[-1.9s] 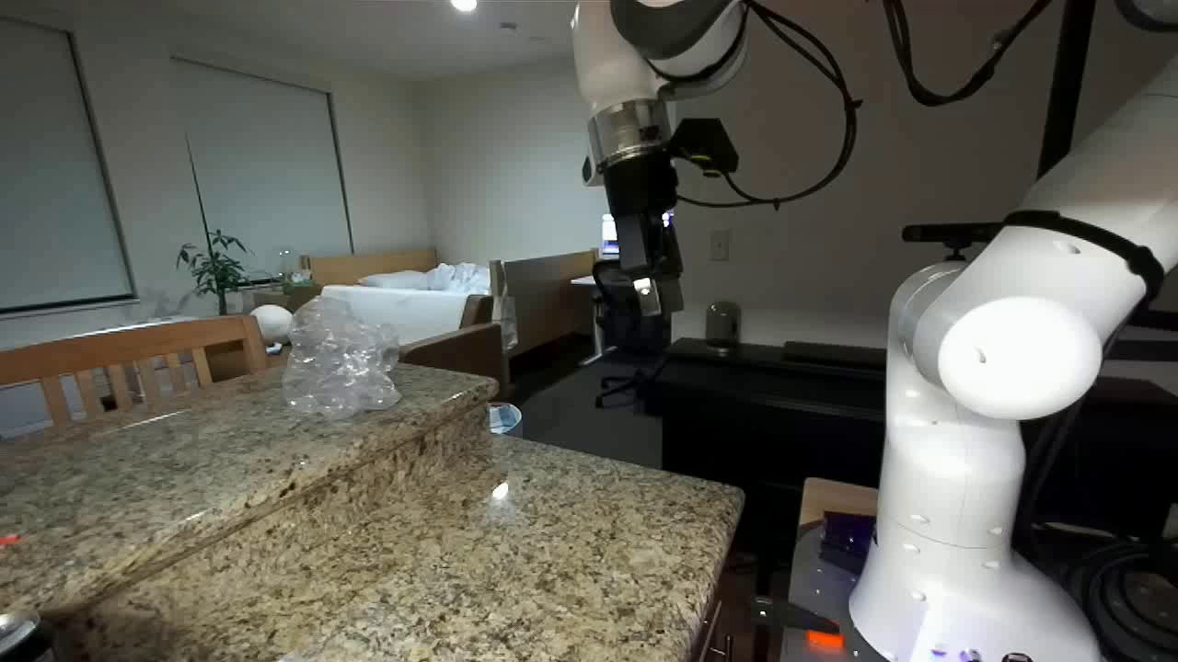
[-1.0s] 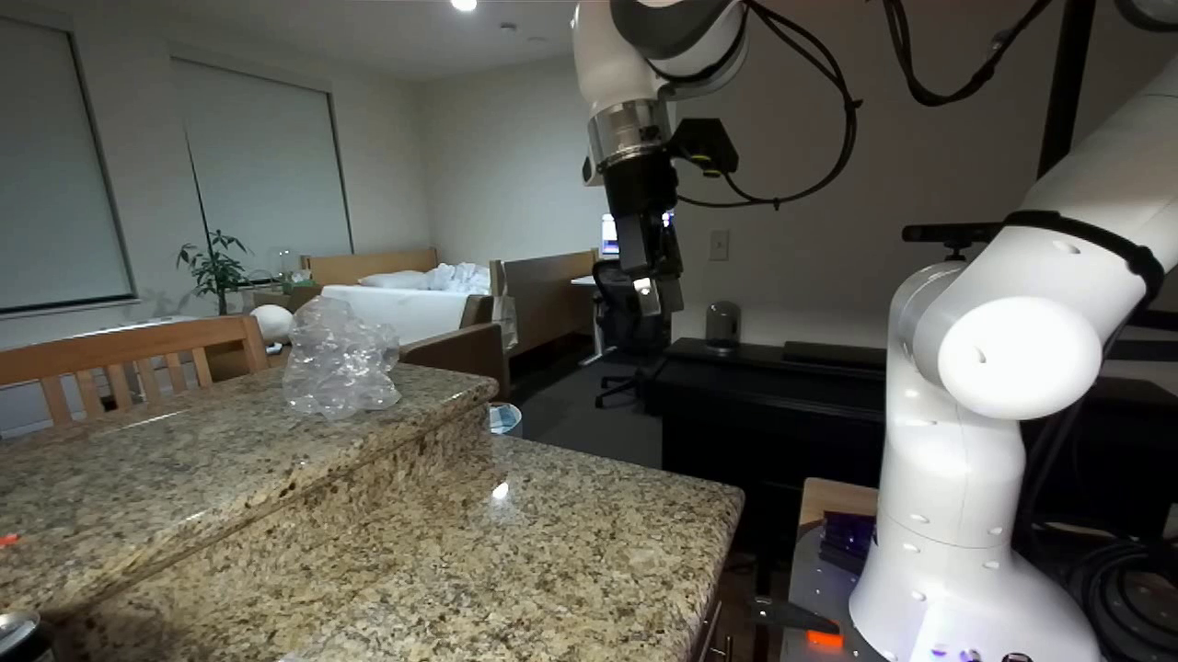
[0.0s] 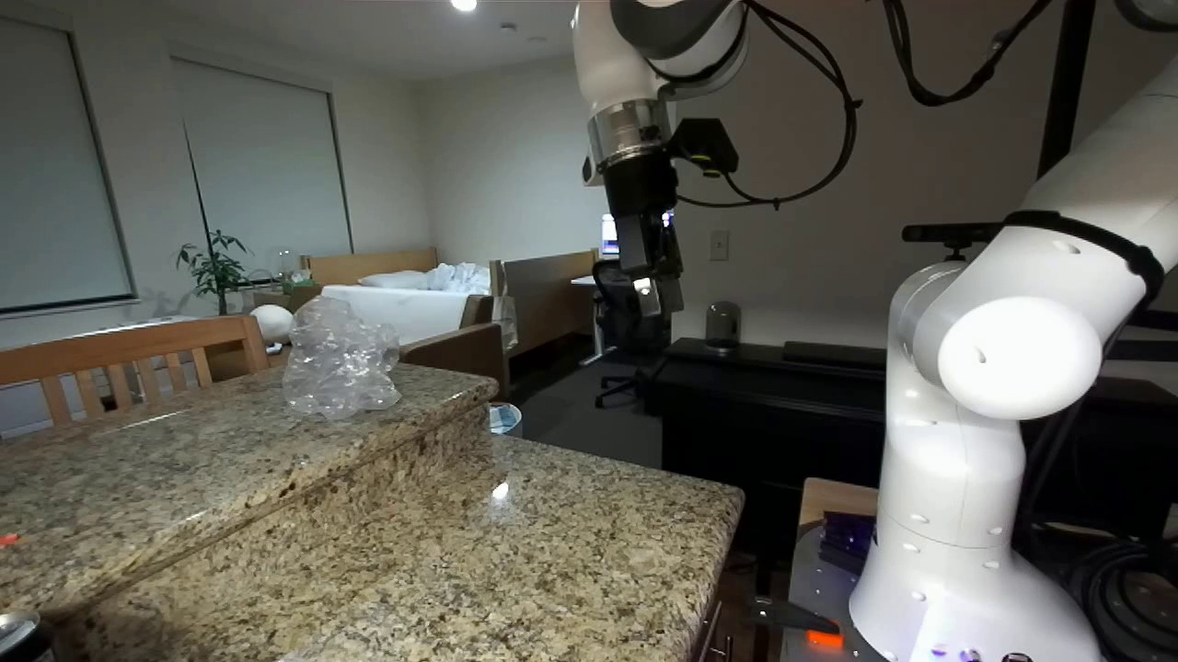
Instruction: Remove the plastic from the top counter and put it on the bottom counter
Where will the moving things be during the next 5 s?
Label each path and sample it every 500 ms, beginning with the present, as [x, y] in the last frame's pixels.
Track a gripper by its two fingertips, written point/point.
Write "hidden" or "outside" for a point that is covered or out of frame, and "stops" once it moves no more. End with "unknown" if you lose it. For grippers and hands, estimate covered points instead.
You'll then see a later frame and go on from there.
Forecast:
gripper: [675, 312]/[654, 318] [663, 313]/[640, 320] [578, 344]/[545, 354] [526, 360]/[489, 374] [510, 342]/[471, 354] [457, 309]/[416, 320] [422, 305]/[382, 320] [410, 305]/[366, 316] [393, 345]/[349, 359] [375, 361]/[346, 371] [351, 348]/[344, 350]

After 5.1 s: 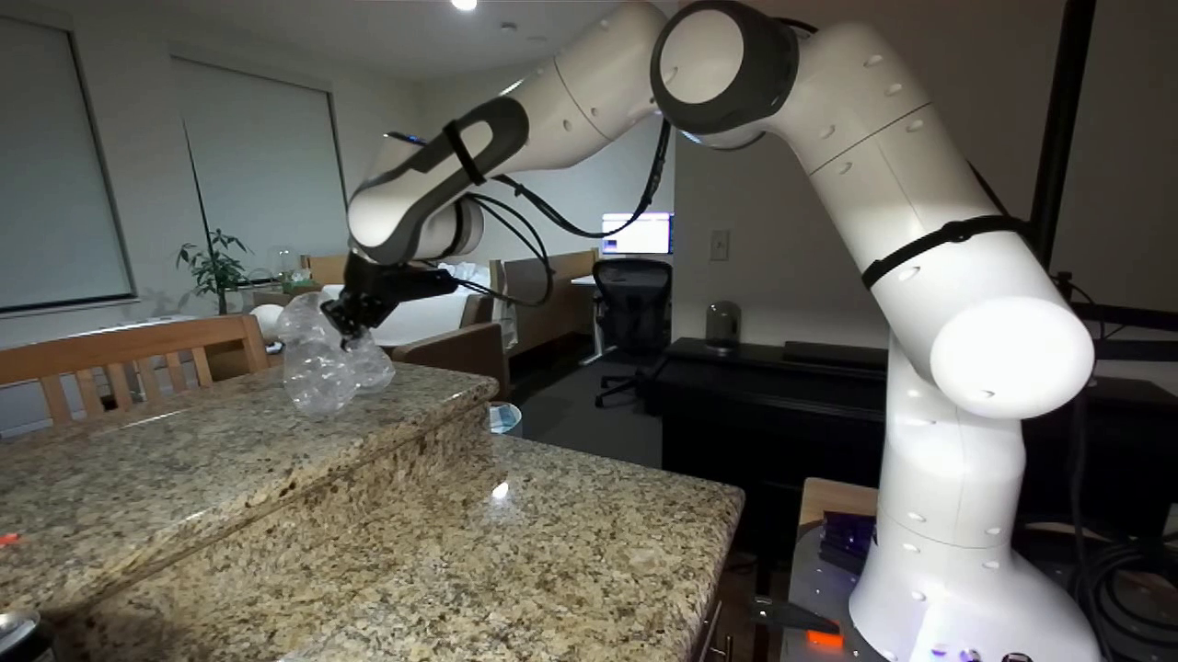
clear plastic bag: [329, 357] [334, 331] [339, 306] [338, 293] [333, 289] [363, 282] [473, 338] [525, 419] [537, 441] [539, 471] [545, 512]
gripper: [350, 349]/[347, 350] [346, 337]/[341, 338] [355, 295]/[350, 296] [373, 262]/[369, 263] [359, 268]/[355, 268] [394, 256]/[391, 255] [495, 307]/[494, 307] [547, 389]/[546, 389] [557, 407]/[556, 408] [555, 432]/[555, 433] [555, 476]/[556, 481]

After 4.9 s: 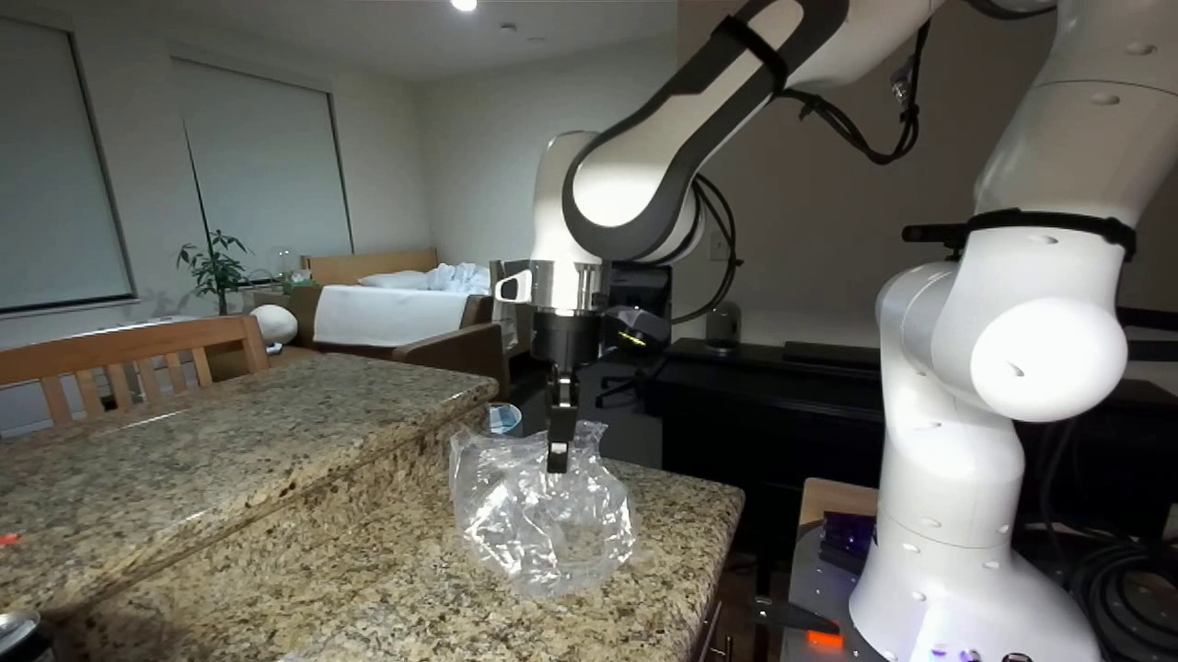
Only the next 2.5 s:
clear plastic bag: [541, 508] [554, 522] [554, 513] [564, 500] stops
gripper: [556, 470]/[556, 472] [555, 475]/[557, 491] [543, 444]/[545, 471] [518, 388]/[520, 408] [544, 369]/[541, 387] [576, 349]/[568, 369]

